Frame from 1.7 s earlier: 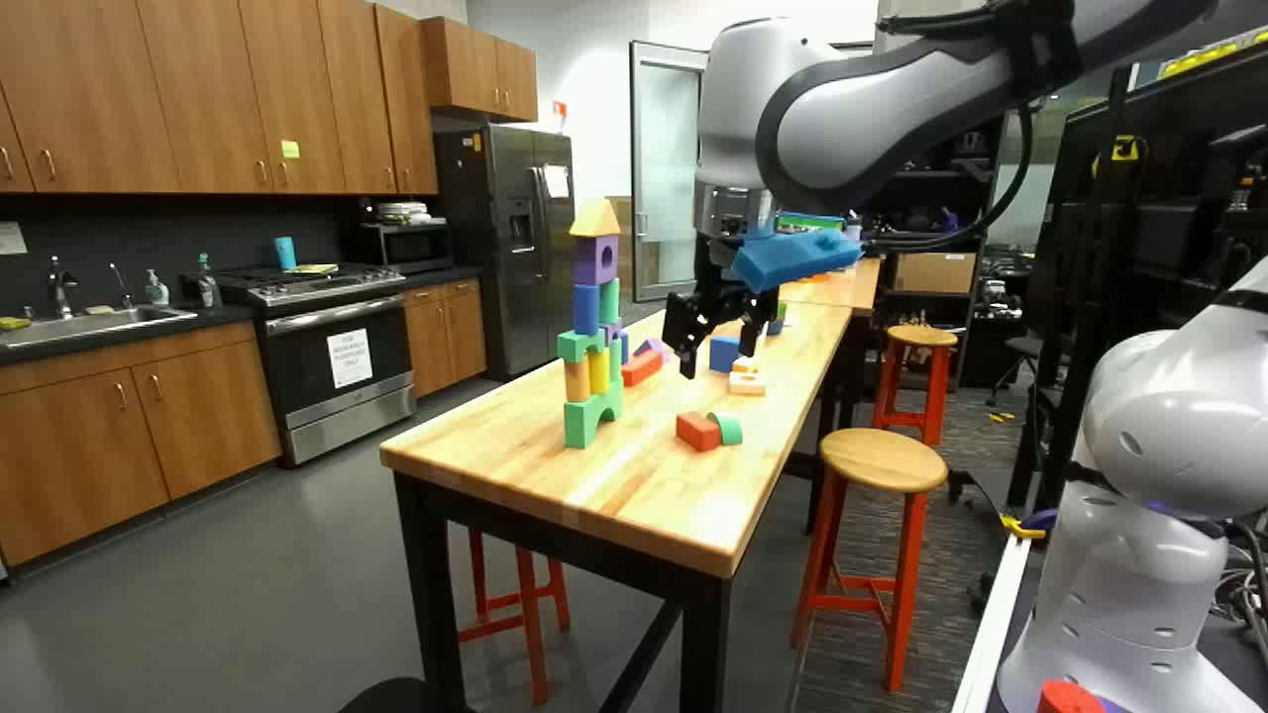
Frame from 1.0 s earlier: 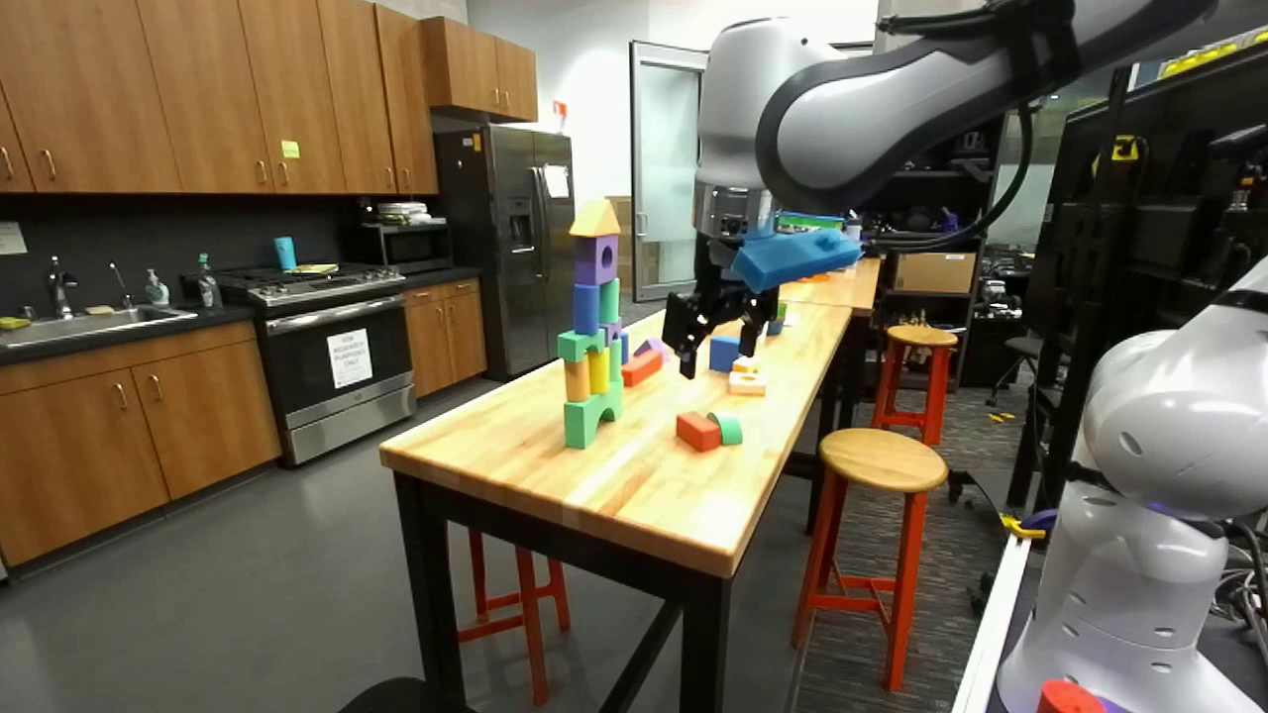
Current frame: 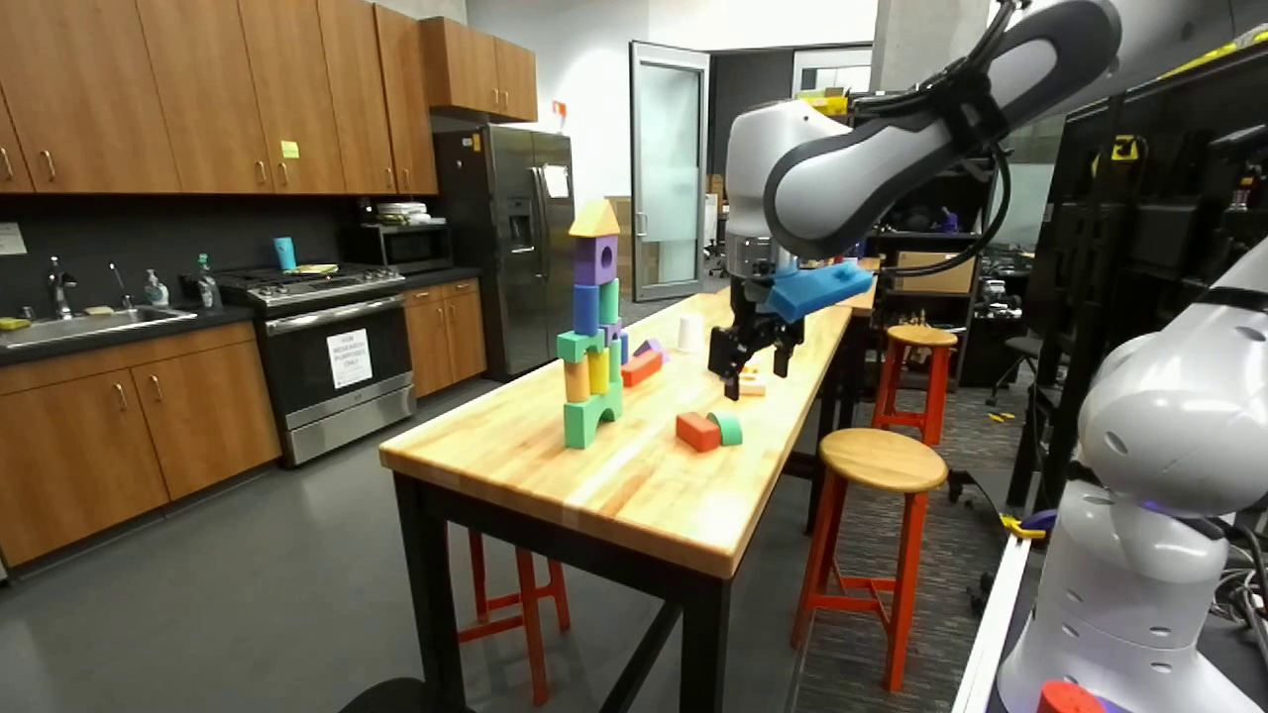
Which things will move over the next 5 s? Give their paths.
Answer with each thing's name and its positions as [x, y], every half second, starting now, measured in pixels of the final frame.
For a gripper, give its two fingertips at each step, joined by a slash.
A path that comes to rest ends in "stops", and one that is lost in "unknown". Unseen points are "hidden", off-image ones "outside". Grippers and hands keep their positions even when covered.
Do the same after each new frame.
gripper: [776, 380]/[731, 401] [770, 336]/[740, 358] [736, 340]/[719, 360] [731, 341]/[718, 361] [734, 337]/[744, 360] [729, 332]/[761, 353] [729, 338]/[763, 358] [723, 343]/[759, 363] [701, 333]/[740, 352] [680, 309]/[714, 329] [670, 302]/[704, 320]

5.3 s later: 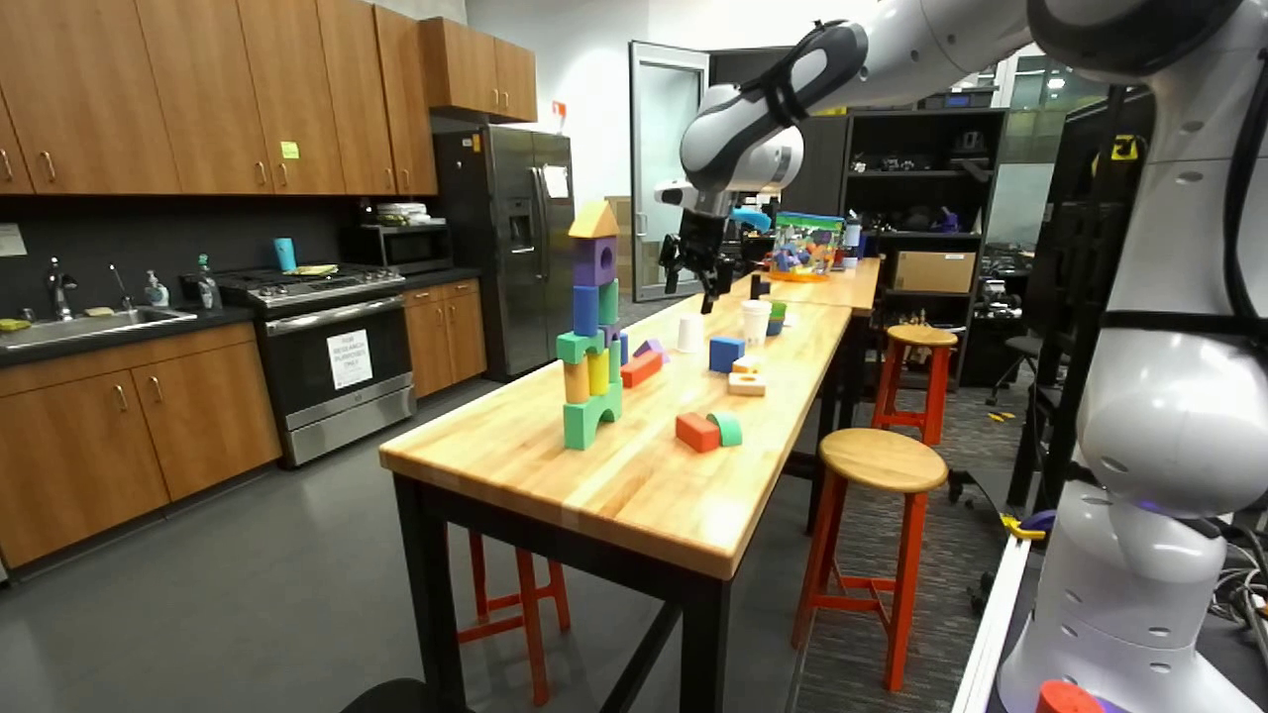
gripper: [670, 297]/[704, 315] [678, 303]/[705, 324] [661, 325]/[688, 346] [658, 324]/[685, 345] [652, 336]/[679, 358] [655, 329]/[681, 352] [647, 334]/[676, 356] [639, 330]/[669, 352] [638, 326]/[664, 350] [626, 332]/[651, 355] [630, 337]/[659, 353]

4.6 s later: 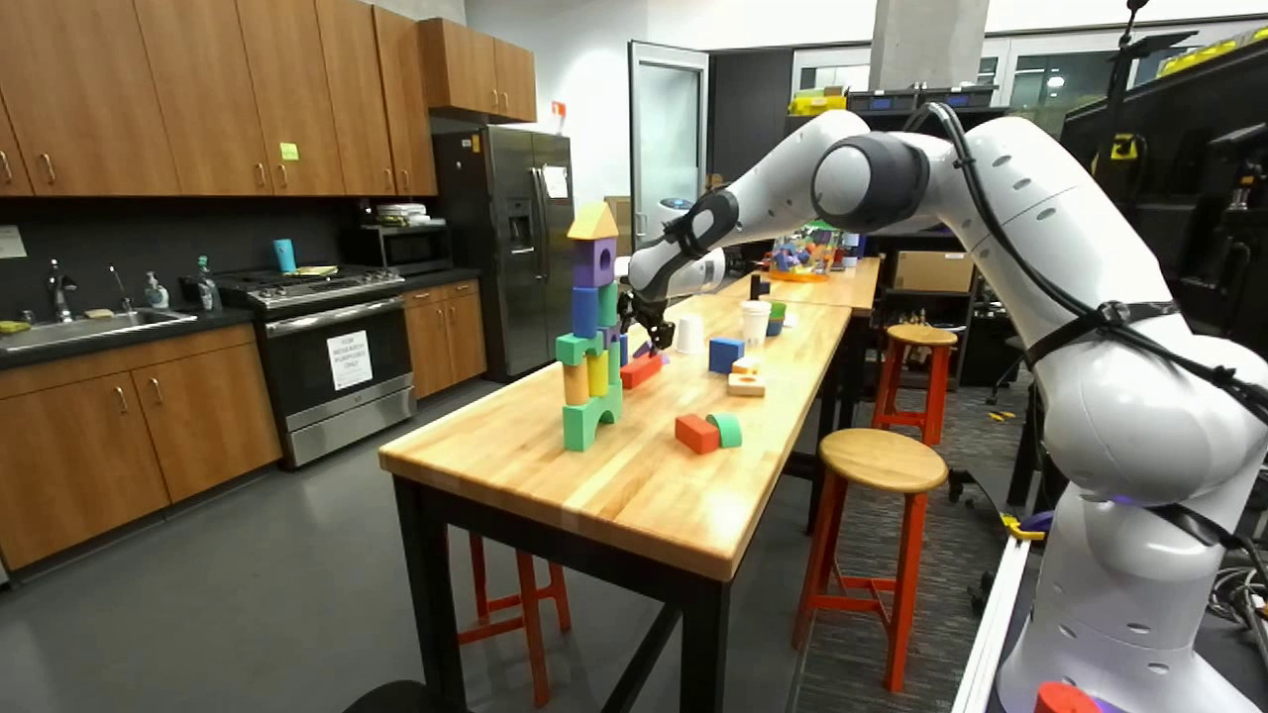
gripper: [625, 333]/[651, 355] [630, 334]/[659, 350] [634, 339]/[664, 351] [639, 349]/[668, 361] [639, 350]/[668, 361] [638, 349]/[666, 361] [641, 354]/[668, 367] [641, 354]/[667, 367] [636, 354]/[663, 368] stops

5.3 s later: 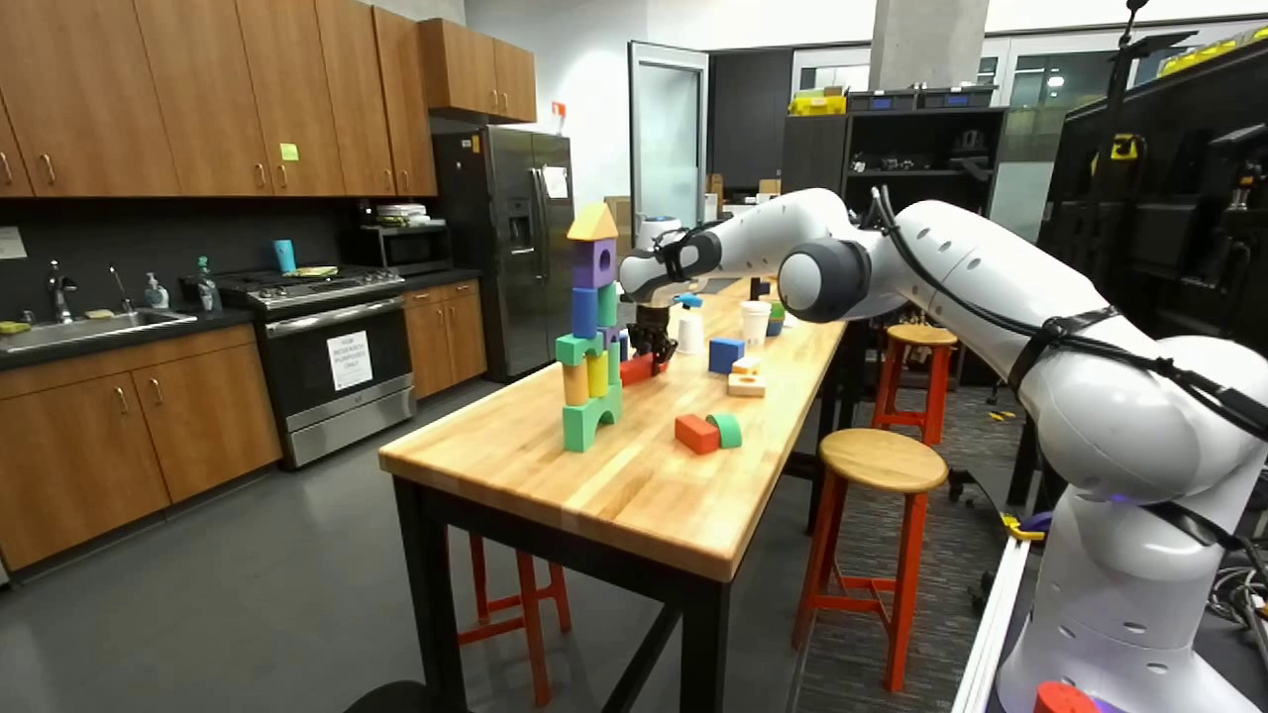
long red block: [638, 368] [639, 365] [652, 345] [665, 303] [676, 268] [684, 253] [711, 269] [721, 295] [725, 299] [727, 305] [725, 317]
gripper: [644, 366]/[655, 373] [646, 364]/[658, 370] [660, 341]/[671, 349] [674, 298]/[685, 306] [687, 265]/[698, 273] [690, 253]/[701, 262] [718, 274]/[731, 281] [725, 300]/[741, 307] [728, 301]/[743, 308] [731, 310]/[749, 314] [724, 319]/[742, 322]

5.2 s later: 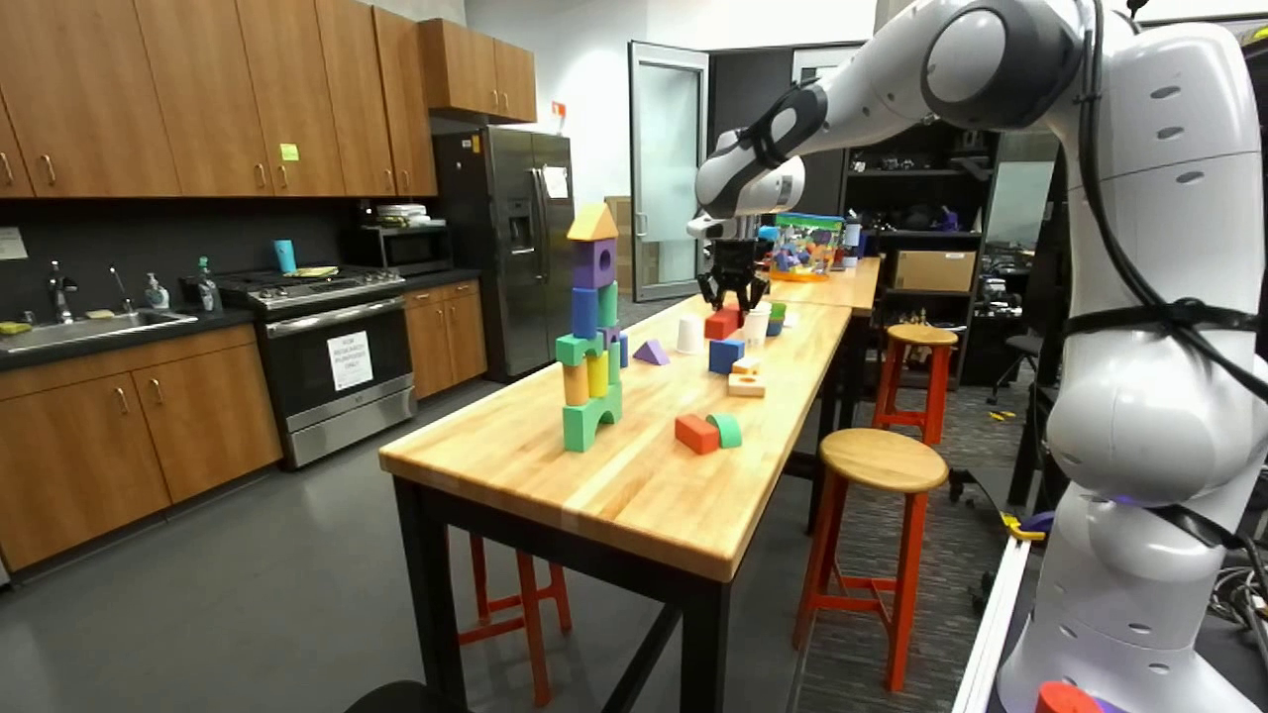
long red block: [723, 323] [720, 333] [729, 333] [750, 336] [762, 343] [759, 353] [762, 364] [765, 373] [767, 370] [756, 379] [750, 386]
gripper: [722, 324]/[740, 327] [719, 334]/[737, 337] [728, 335]/[746, 338] [755, 337]/[773, 339] [765, 346]/[784, 348] [762, 356]/[781, 359] [761, 375]/[779, 380] [765, 377]/[784, 380] [762, 373]/[782, 376] [753, 380]/[771, 384] [750, 386]/[768, 391]

